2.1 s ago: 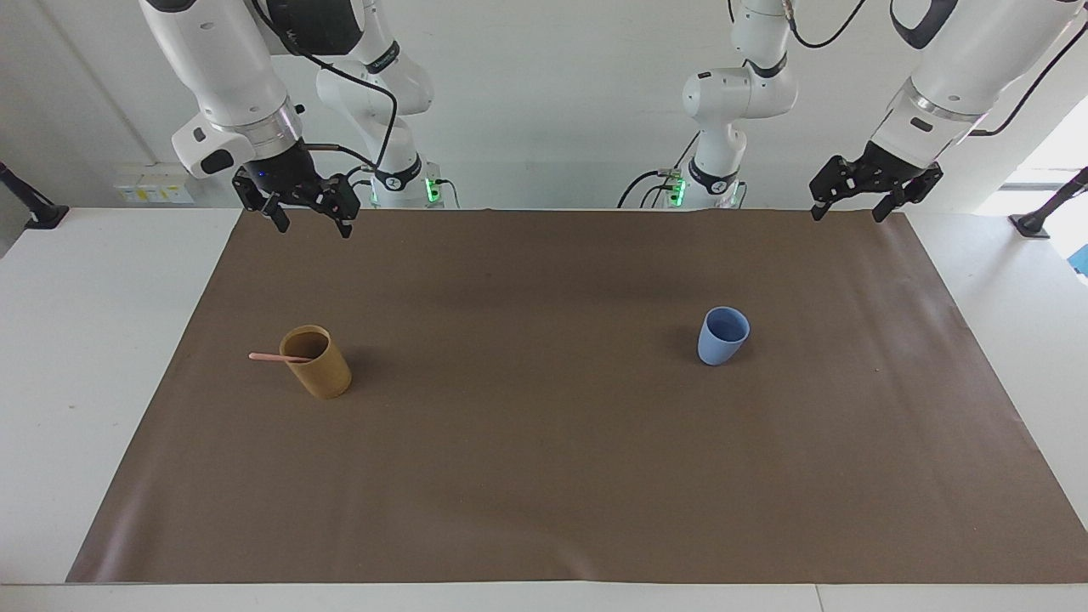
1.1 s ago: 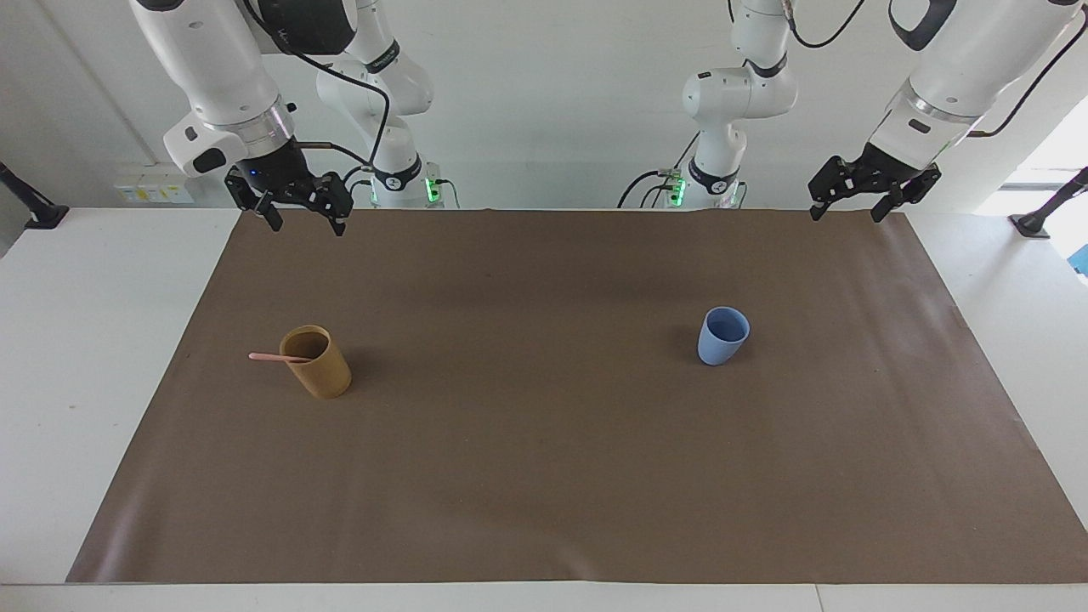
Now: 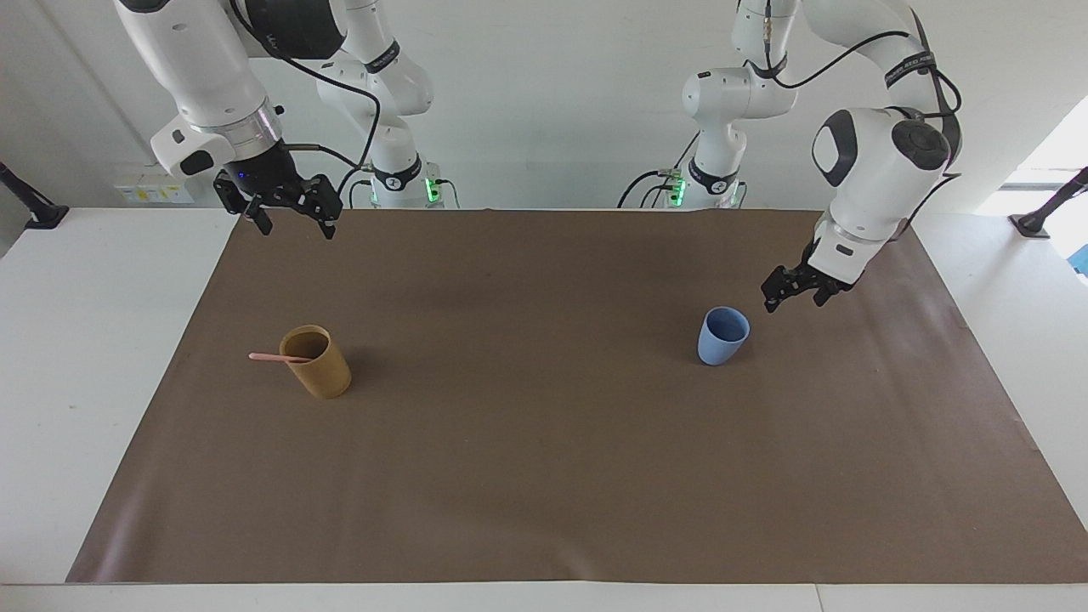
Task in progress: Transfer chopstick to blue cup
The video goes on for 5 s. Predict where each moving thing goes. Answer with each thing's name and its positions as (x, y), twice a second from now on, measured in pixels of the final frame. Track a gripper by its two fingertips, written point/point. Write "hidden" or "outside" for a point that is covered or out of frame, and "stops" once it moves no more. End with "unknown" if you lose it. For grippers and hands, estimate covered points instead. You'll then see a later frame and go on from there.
pink chopstick: (287, 359) (287, 359) (287, 359) (287, 359) (287, 358) (286, 357) (289, 339) (290, 319) (289, 305) (296, 297) (379, 281)
blue cup: (723, 335) (723, 335) (724, 336) (725, 336) (692, 324) (590, 314) (551, 314) (539, 313) (531, 311) stops
robot's left gripper: (771, 311)/(817, 305) (728, 335)/(770, 326) (732, 337)/(759, 331) (748, 336)/(749, 336) (710, 322)/(712, 322) (603, 309)/(605, 308) (567, 310)/(569, 310) (548, 313)/(550, 313) (546, 312)/(548, 312) (534, 314)/(564, 310) (589, 318)/(636, 309)
robot's right gripper: (269, 231)/(328, 235) (236, 270)/(294, 276) (224, 328)/(277, 335) (230, 351)/(268, 357) (241, 358)/(267, 361) (252, 361)/(257, 361) (246, 347)/(252, 347) (245, 309)/(251, 310) (241, 292)/(247, 293) (255, 282)/(261, 283) (345, 272)/(352, 272)

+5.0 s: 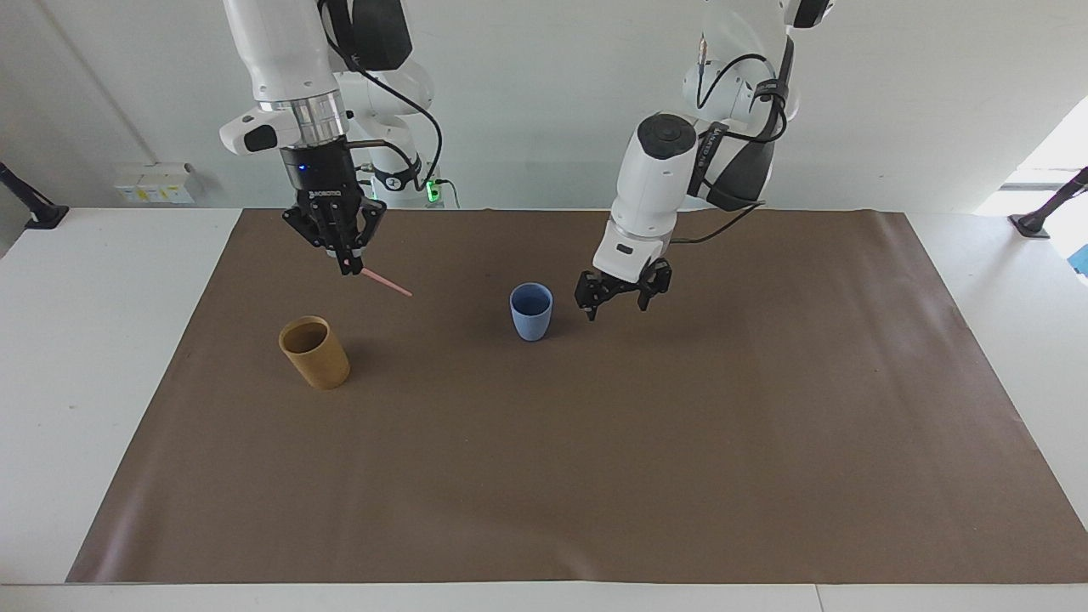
pink chopstick: (383, 280) (461, 270) (512, 282) (541, 285) (531, 296) (532, 306) (539, 313) stops
robot's left gripper: (593, 319)/(640, 309) (698, 319)/(747, 309) (793, 281)/(845, 277) (829, 242)/(885, 242) (842, 207)/(901, 207) stops
robot's right gripper: (350, 271)/(356, 271) (446, 259)/(452, 258) (509, 274)/(515, 272) (540, 277)/(546, 275) (531, 294)/(536, 292) (525, 298)/(542, 291) (511, 297)/(548, 282) (415, 255)/(472, 244) (348, 220)/(406, 222) (309, 226)/(368, 232) (303, 228)/(362, 234)

